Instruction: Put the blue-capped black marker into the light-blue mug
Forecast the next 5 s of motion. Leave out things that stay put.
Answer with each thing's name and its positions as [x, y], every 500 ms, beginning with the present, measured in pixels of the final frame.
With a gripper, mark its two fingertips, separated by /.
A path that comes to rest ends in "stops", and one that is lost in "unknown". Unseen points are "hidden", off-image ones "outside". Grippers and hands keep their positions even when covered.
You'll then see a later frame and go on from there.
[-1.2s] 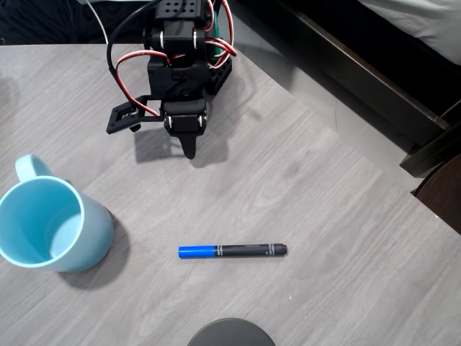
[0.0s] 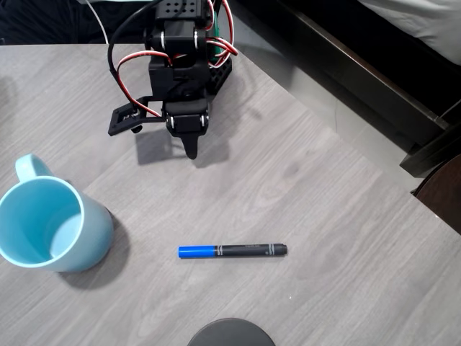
blue-capped black marker: [233, 251] [233, 251] [233, 251] [233, 251] [233, 251] [233, 251] [230, 249] [208, 252] [133, 245] [46, 235] [40, 234]
gripper: [193, 158]/[193, 158] [194, 158]/[194, 158] [209, 156]/[209, 156] [263, 191]/[263, 191] [270, 225]/[272, 243] [245, 240]/[245, 260] [243, 245]/[242, 252] [222, 256]/[219, 263] [117, 241]/[107, 244] [34, 240]/[20, 239] [42, 265]/[30, 265]

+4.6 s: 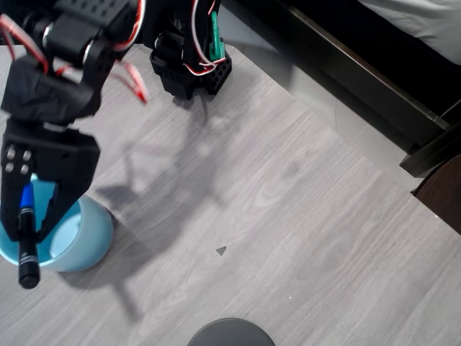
blue-capped black marker: [28, 234] [43, 234] [58, 234] [56, 236] [60, 230] stops
gripper: [32, 245]/[19, 245] [41, 264]/[28, 265] [47, 265]/outside [159, 231]/[143, 239] [194, 192]/[194, 192] [207, 179]/[207, 179] [212, 175]/[212, 175] [213, 173]/[213, 173] [201, 166]/[201, 166] [189, 157]/[189, 157] [188, 157]/[188, 157]

